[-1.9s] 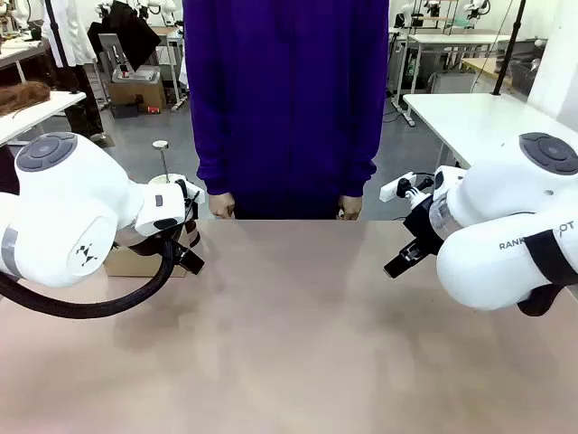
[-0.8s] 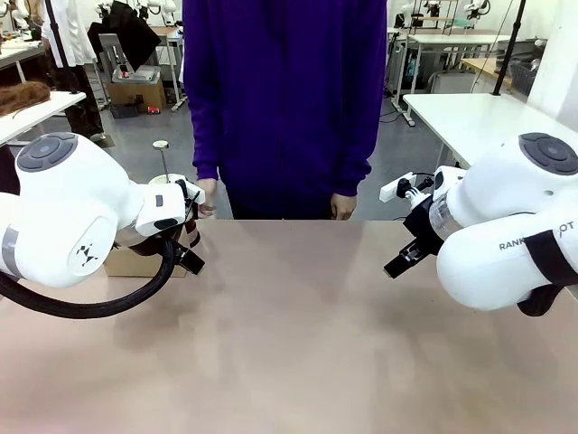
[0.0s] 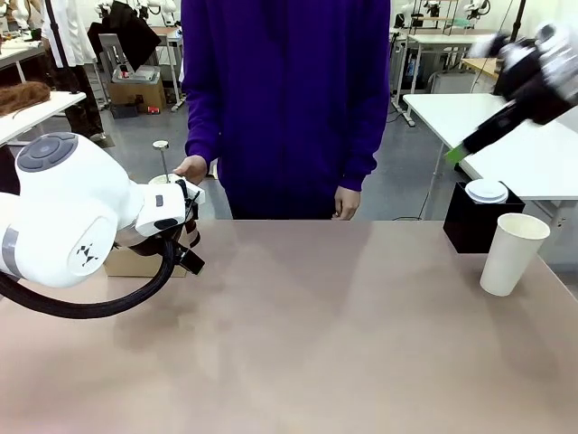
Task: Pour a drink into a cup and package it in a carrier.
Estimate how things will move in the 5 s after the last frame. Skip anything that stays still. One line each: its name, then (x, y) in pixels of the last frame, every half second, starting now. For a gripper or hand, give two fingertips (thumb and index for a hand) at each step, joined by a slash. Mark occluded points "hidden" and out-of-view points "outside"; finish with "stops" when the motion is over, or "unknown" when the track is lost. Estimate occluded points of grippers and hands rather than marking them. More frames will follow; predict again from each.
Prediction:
hand on the right: (337, 213)/(336, 219) (286, 182)/(289, 189) (194, 128)/(188, 124) (155, 147)/(136, 145) (141, 157)/(115, 157) (144, 161)/(118, 162) (147, 166)/(121, 166) (149, 169)/(124, 168) (153, 177)/(130, 175) (157, 183)/(135, 181) (160, 182)/(137, 182)
robot's right gripper: (471, 144)/(447, 158) (526, 132)/(529, 147) (525, 150)/(532, 164) (542, 154)/(551, 167) (572, 177)/outside (572, 207)/outside (554, 224)/(563, 244) (535, 237)/(542, 256) (524, 241)/(532, 259) (507, 242)/(515, 260) (490, 241)/(497, 259)

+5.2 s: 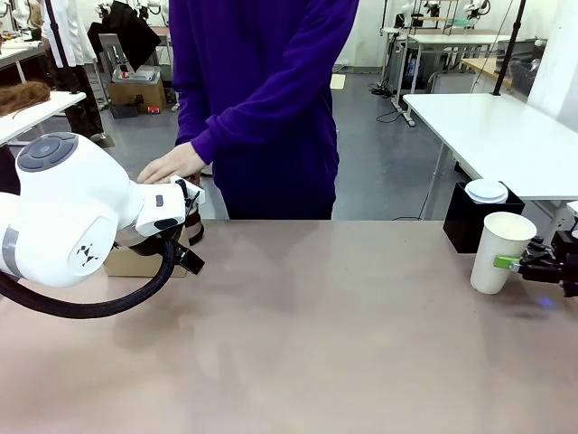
white paper cup: (501, 252) (499, 253) (494, 228) (437, 191) (353, 196) (348, 203) stops
glass French press: (180, 207) (205, 157) (219, 126) (199, 122) (193, 134) (235, 135) (273, 143) (311, 152) (311, 155) (311, 154) (315, 150)
hand on the left: outside outside outside (192, 93)/(203, 105) (185, 105)/(195, 118) (228, 97)/(219, 114) (269, 109)/(259, 123) (311, 121)/(299, 131) (322, 125)/(311, 134) (329, 125)/(319, 133) (335, 124)/(326, 131)
hand on the right: (160, 180)/(137, 181) (194, 127)/(176, 126) (217, 92)/(198, 86) (199, 86)/(179, 77) (193, 96)/(172, 91) (240, 96)/(228, 88) (278, 102)/(279, 103) (315, 108)/(329, 118) (326, 114)/(343, 128) (329, 112)/(349, 133) (332, 109)/(353, 135)
robot's right gripper: (486, 242)/(492, 259) (484, 244)/(490, 258) (485, 223)/(488, 237) (427, 182)/(419, 191) (348, 189)/(338, 197) (342, 196)/(334, 203) stops

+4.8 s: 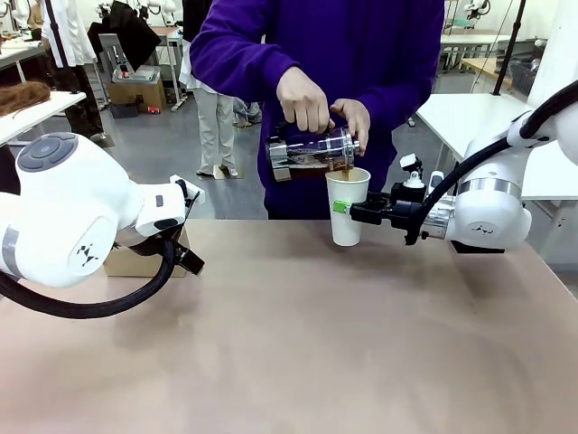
glass French press: (312, 152) (318, 148) (319, 147) (318, 146) (305, 160) (278, 165) (220, 180) (191, 191) (162, 203) (156, 205) (156, 205)
hand on the left: (332, 125)/(322, 132) (339, 123)/(331, 128) (342, 122)/(335, 128) (346, 121)/(340, 126) (321, 130)/(311, 138) (273, 133)/(266, 147) (209, 142)/(206, 157) (191, 158)/(192, 170) (173, 174)/(178, 184) (224, 209)/(219, 215) (269, 205)/(274, 211)
hand on the right: (331, 108)/(351, 135) (334, 109)/(357, 136) (337, 110)/(359, 137) (339, 112)/(359, 140) (321, 112)/(341, 136) (276, 111)/(284, 126) (225, 124)/(213, 139) (234, 141)/(228, 152) (243, 158)/(242, 166) (344, 182)/(348, 187) (439, 163)/(448, 173)

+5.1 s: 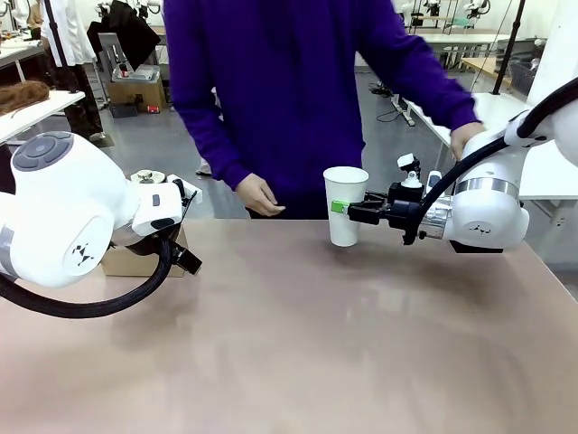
white plastic lid: hidden hidden hidden hidden (390, 121) (360, 158) (348, 174) stops
hand on the left: (276, 203)/(284, 209) (306, 206)/(314, 211) (320, 207)/(326, 220) (328, 200)/(332, 224) (327, 189)/(331, 222) (328, 188)/(334, 229) (329, 188)/(335, 231) (329, 187)/(335, 229) (330, 186)/(336, 227) (317, 179)/(318, 230) (242, 199)/(243, 219)
hand on the right: (456, 157)/(466, 168) outside outside (470, 136)/(481, 145) (377, 101)/(390, 116) (340, 147)/(356, 160) (327, 167)/(337, 179) (328, 170)/(331, 182) (325, 173)/(331, 186) (335, 151)/(359, 160) (358, 177)/(367, 184)

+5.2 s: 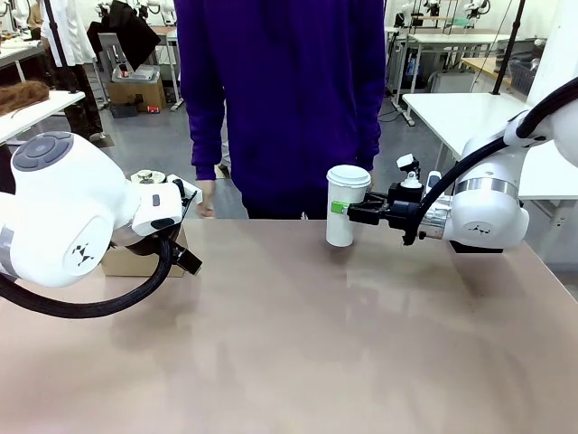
white paper cup: (345, 207) (345, 207) (349, 193) (369, 146) (394, 103) (404, 97) stops
glass French press: (156, 205) (157, 204) (196, 193) (282, 173) (342, 161) hidden hidden hidden hidden hidden hidden
white plastic lid: (349, 175) (349, 175) (353, 161) (377, 105) (405, 52) (416, 43) stops
hand on the left: (211, 207)/(213, 214) (156, 169)/(165, 181) (188, 158)/(197, 168) (266, 146)/(272, 157) (345, 130)/(348, 141) (377, 110)/(379, 120) outside outside outside outside outside
robot's left gripper: (198, 271)/(167, 251) (198, 271)/(167, 251) (197, 271)/(167, 251) (198, 271)/(167, 251) (198, 270)/(168, 251) (198, 270)/(168, 251) (198, 270)/(168, 251) (198, 270)/(168, 251) (167, 243)/(129, 224) (158, 199)/(113, 187) (146, 174)/(100, 170)
robot's right gripper: (341, 199)/(332, 206) (341, 199)/(332, 206) (343, 194)/(334, 201) (359, 137)/(352, 142) (391, 88)/(386, 91) (394, 91)/(389, 94) stops

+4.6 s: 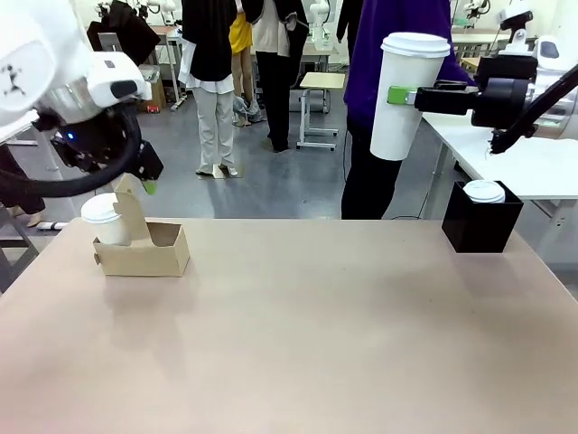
brown cardboard cup carrier: (143, 241) (143, 241) (143, 241) (143, 241) (142, 241) (142, 241) (143, 237) (145, 230) (166, 222) (222, 250) (258, 279)
white lidded coffee cup: (112, 230) (112, 230) (112, 230) (112, 230) (112, 230) (111, 230) (112, 227) (113, 219) (133, 210) (191, 236) (229, 267)
hand on the left: outside outside (461, 118)/(466, 124) outside outside outside (275, 130)/(272, 133) (270, 131)/(266, 134) (269, 133)/(265, 137) outside outside
hand on the right: outside outside outside outside outside outside (351, 132)/(353, 136) (346, 136)/(347, 140) (345, 140)/(345, 144) (341, 143)/(342, 147) (335, 145)/(336, 149)
robot's left gripper: (153, 191)/(107, 181) (145, 171)/(100, 169) (149, 175)/(106, 174) (152, 180)/(109, 179) (136, 188)/(130, 188) (136, 188)/(123, 188) (127, 189)/(126, 189) (128, 185)/(127, 186) (142, 153)/(141, 153) (216, 182)/(215, 182) (275, 237)/(274, 237)

